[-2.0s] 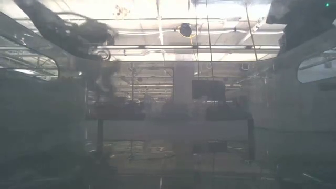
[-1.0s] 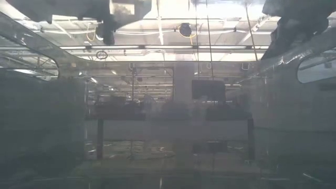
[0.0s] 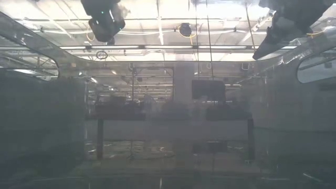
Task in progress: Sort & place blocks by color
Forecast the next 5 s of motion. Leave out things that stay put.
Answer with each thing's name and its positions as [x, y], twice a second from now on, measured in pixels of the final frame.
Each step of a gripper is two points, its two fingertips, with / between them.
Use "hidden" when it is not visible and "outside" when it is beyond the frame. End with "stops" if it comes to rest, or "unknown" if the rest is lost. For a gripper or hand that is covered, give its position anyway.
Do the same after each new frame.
green block: hidden [171, 6] [176, 91] [180, 148] stops
robot's left gripper: outside outside [151, 11]/outside outside outside outside outside outside outside outside [89, 65]/[102, 54]
robot's right gripper: [256, 55]/[255, 58] [256, 55]/[255, 58] [256, 55]/[255, 58] [256, 55]/[255, 58] [256, 55]/[255, 58] [256, 55]/[255, 58] [256, 55]/[255, 58] [256, 55]/[255, 58] [256, 55]/[255, 58] [256, 55]/[255, 58] [251, 50]/[251, 54]

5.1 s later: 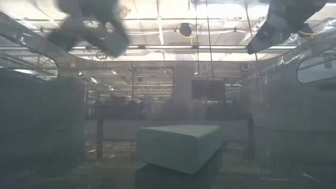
green block: [180, 148] [180, 148] [180, 148] [180, 148] [180, 148] [180, 148] [259, 157] stops
green block: hidden hidden hidden hidden [153, 1] [158, 17] [64, 129] stops
robot's left gripper: [114, 56]/[125, 44] [174, 0]/outside outside outside [163, 3]/outside [160, 33]/outside [172, 3]/outside outside outside outside outside
robot's right gripper: [249, 48]/[249, 52] [243, 39]/[244, 46] [240, 35]/[242, 44] [240, 35]/[242, 44] [240, 34]/[241, 43] [238, 31]/[239, 40] stops

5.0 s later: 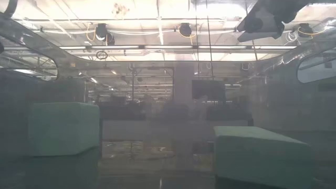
green block: hidden hidden hidden hidden hidden hidden hidden [153, 1] [149, 0] [163, 142] [163, 142]
robot's left gripper: outside outside outside [127, 17]/outside outside outside outside [156, 4]/outside outside [159, 6]/outside [92, 28]/outside

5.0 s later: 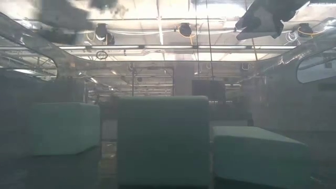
robot's left gripper: [92, 28]/outside outside outside outside outside [37, 37]/[49, 19] [162, 19]/[165, 5] outside outside outside outside
robot's right gripper: [236, 28]/[238, 38] [236, 28]/[238, 38] [235, 27]/[237, 37] [235, 25]/[237, 36] [235, 25]/[237, 36] [235, 25]/[237, 36] [235, 25]/[236, 36] [224, 9]/[227, 23] [188, 5]/[194, 3] outside outside

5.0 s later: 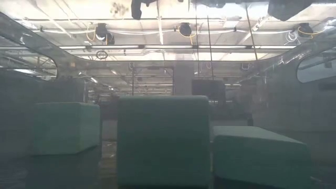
robot's left gripper: outside [172, 0]/outside [171, 9]/outside [168, 19]/[177, 4] [165, 28]/[175, 14] [165, 29]/[174, 18] [148, 39]/[155, 29] [107, 32]/[109, 23] [101, 44]/[100, 32] [100, 44]/[95, 34] [100, 45]/[95, 35]
robot's right gripper: outside [181, 3]/[182, 4] [208, 10]/[210, 10] [224, 2]/[223, 4] [293, 60]/[292, 62] [310, 64]/[308, 67] [313, 61]/[307, 70] [286, 66]/[285, 70] [262, 53]/[257, 60] [255, 34]/[244, 45] [262, 42]/[249, 52]

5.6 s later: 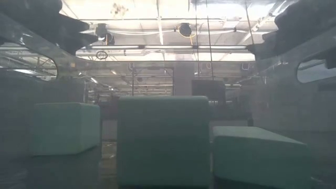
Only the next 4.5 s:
robot's left gripper: [97, 37]/[88, 26] [100, 48]/[92, 40] [99, 54]/[94, 47] [99, 56]/[94, 49] [99, 56]/[94, 49] [95, 38]/[94, 28] [81, 35]/[86, 28] [63, 33]/[71, 26] [49, 30]/[60, 25] [49, 30]/[60, 25]
robot's right gripper: [266, 41]/[252, 50] [267, 45]/[253, 54] [267, 48]/[253, 56] [267, 48]/[253, 56] [268, 43]/[254, 52] outside/[261, 11] outside/[262, 6] outside/[269, 6] [269, 8]/[269, 13] [269, 10]/[270, 15]

